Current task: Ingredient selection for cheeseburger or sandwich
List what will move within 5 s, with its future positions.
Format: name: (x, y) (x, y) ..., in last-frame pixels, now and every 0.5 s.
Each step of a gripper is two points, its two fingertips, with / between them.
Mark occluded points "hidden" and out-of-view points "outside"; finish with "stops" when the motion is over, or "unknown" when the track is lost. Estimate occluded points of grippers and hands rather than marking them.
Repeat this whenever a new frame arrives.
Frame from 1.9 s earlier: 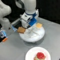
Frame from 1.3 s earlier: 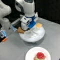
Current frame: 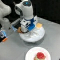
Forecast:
brown bread slice: (21, 30) (21, 30) (21, 30) (21, 30) (21, 30) (21, 30) (21, 31) (21, 32) (21, 34) (22, 35) (22, 35)
yellow cheese slice: (39, 25) (39, 25) (39, 25) (39, 25) (39, 25) (39, 25) (38, 25) (37, 24) (34, 24) (33, 24) (32, 24)
round brown meat patty: hidden hidden hidden hidden hidden (26, 25) (25, 25) (24, 26) (24, 27) (23, 28) (22, 28)
gripper: (28, 32)/(33, 28) (29, 31)/(34, 27) (30, 32)/(35, 28) (30, 33)/(35, 29) (30, 33)/(35, 29) (30, 33)/(34, 29) (30, 33)/(33, 29) (30, 34)/(33, 29) (30, 34)/(31, 29) (30, 34)/(31, 29) (31, 34)/(31, 29)

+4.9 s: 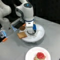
brown bread slice: (22, 35) (23, 36) (23, 36) (24, 37) (24, 37) (24, 37) stops
yellow cheese slice: (32, 24) hidden hidden hidden hidden hidden (28, 25) stops
round brown meat patty: (22, 28) (22, 29) (22, 30) (21, 30) (21, 30) (21, 31) stops
gripper: (31, 34)/(31, 29) (31, 34)/(31, 29) (32, 34)/(30, 29) (32, 34)/(30, 29) (32, 34)/(30, 29) (32, 34)/(30, 29) (33, 34)/(30, 29) (33, 34)/(30, 29) (33, 34)/(30, 29) stops

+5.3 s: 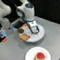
gripper: (33, 33)/(30, 29) (32, 32)/(30, 27) (31, 30)/(29, 25) (27, 29)/(27, 23) (23, 29)/(25, 23) (21, 28)/(25, 21) (20, 29)/(24, 22) (21, 35)/(25, 28) (20, 41)/(24, 33) (21, 43)/(25, 36) (21, 44)/(24, 37)

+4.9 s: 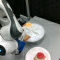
gripper: (21, 44)/(24, 37) (21, 43)/(25, 36) (21, 43)/(24, 36) (21, 42)/(23, 34) (22, 41)/(25, 34) (22, 41)/(25, 34) (22, 40)/(25, 33) (22, 40)/(25, 33) (22, 40)/(25, 33) (22, 40)/(24, 33) (22, 40)/(24, 33)

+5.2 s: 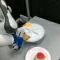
brown bread slice: (25, 37) (25, 37) (25, 37) (25, 37) (25, 37) (25, 37) (25, 37) (25, 37) (25, 36) (25, 36) (25, 35)
gripper: (22, 41)/(24, 34) (22, 41)/(25, 34) (22, 40)/(25, 34) (22, 40)/(25, 34) (22, 40)/(25, 34) (22, 40)/(25, 34) (23, 40)/(25, 34) (23, 38)/(24, 36) (24, 37)/(24, 36) (24, 37)/(24, 36) (24, 36)/(24, 35)

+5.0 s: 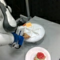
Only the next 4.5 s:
brown bread slice: (25, 35) (27, 34) (29, 34) (32, 35) (35, 37) (37, 40) (39, 45) (39, 49) (39, 51) (39, 52)
gripper: (24, 36)/(24, 35) (25, 34)/(25, 33) (27, 31)/(28, 30) (30, 34)/(31, 33) (33, 37)/(34, 36) (36, 40)/(36, 38) (37, 44)/(38, 43) (37, 51)/(38, 50) (37, 51)/(38, 50) (37, 52)/(38, 50)

